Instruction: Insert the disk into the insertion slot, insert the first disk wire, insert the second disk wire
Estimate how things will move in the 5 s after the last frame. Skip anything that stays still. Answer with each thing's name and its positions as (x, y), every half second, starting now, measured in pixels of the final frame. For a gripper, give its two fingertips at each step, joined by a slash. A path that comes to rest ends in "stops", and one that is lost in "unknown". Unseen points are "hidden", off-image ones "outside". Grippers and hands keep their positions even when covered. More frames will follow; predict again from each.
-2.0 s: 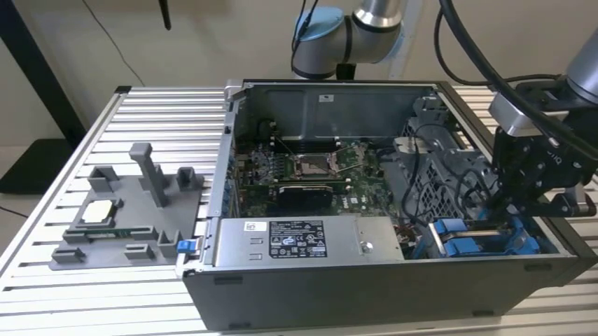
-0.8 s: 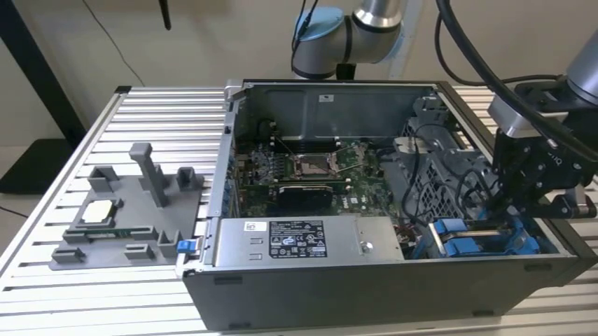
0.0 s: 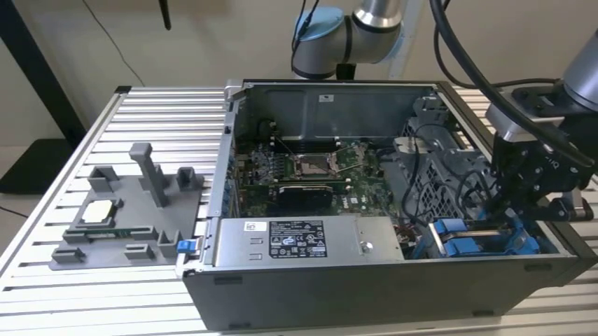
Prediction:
gripper: (497, 214)/(497, 214) (496, 216)/(496, 216) (495, 217)/(495, 217) (495, 217)/(495, 217) (484, 186)/(519, 241) (489, 178)/(526, 234) (496, 168)/(535, 224) (499, 166)/(539, 223) (511, 164)/(553, 219) (510, 155)/(546, 211) (509, 154)/(545, 210)

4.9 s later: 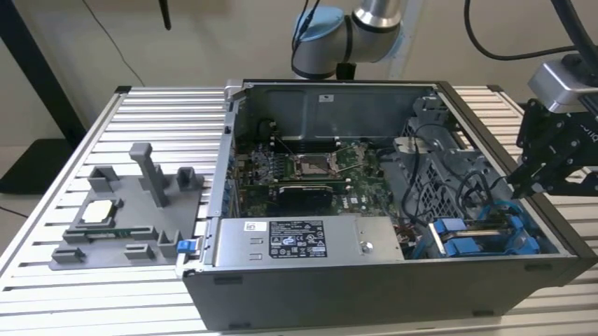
gripper: (509, 154)/(545, 210) (510, 154)/(545, 210) (509, 154)/(545, 211) (509, 156)/(544, 213) (515, 160)/(550, 219) (514, 161)/(549, 220) (512, 157)/(543, 217) (516, 188)/(516, 188) stops

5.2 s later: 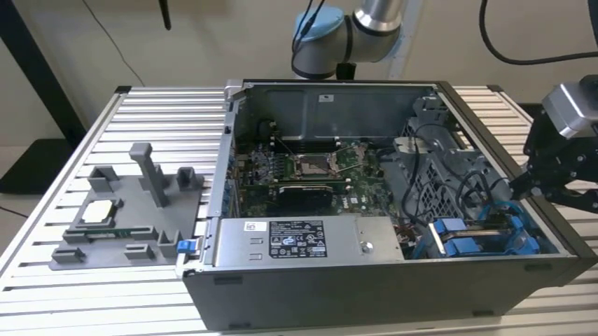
gripper: (520, 188)/(520, 188) (517, 155)/(547, 217) (518, 157)/(547, 219) (516, 155)/(544, 218) (516, 157)/(543, 219) (517, 170)/(533, 211) (519, 189)/(519, 189) (520, 191)/(520, 191) (518, 190)/(518, 190) (513, 187)/(513, 187) (509, 184)/(509, 184)

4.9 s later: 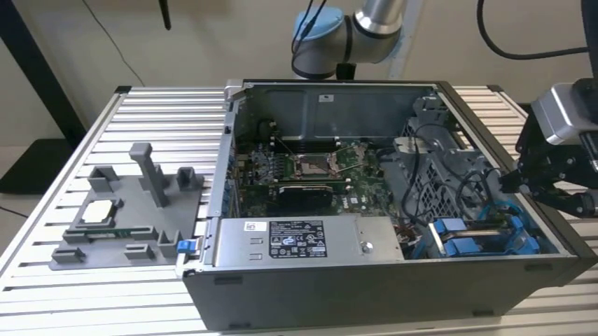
black disk cable: (486, 179) (483, 176) (480, 175) (476, 177) (470, 180) (464, 186) stops
gripper: (510, 185)/(510, 185) (507, 181)/(507, 181) (503, 178)/(503, 178) (495, 179)/(495, 179) (487, 187)/(487, 187) (482, 197)/(482, 197) (479, 203)/(479, 203) (476, 201)/(476, 201) (474, 203)/(474, 203) stops

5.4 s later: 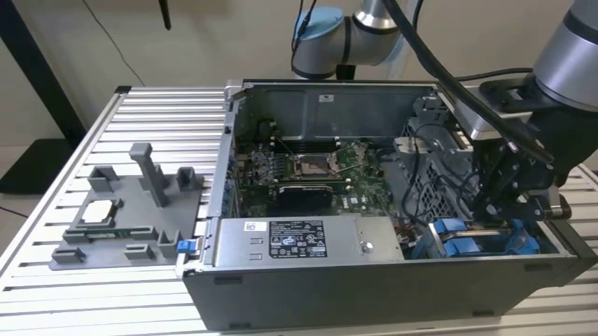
gripper: (481, 212)/(481, 212) (482, 213)/(482, 213) (484, 213)/(484, 213) (484, 213)/(484, 213) (484, 213)/(484, 213) (484, 213)/(484, 213) (483, 213)/(483, 213) (483, 214)/(483, 214) (483, 215)/(483, 215) (482, 216)/(482, 216) (474, 181)/(507, 237)

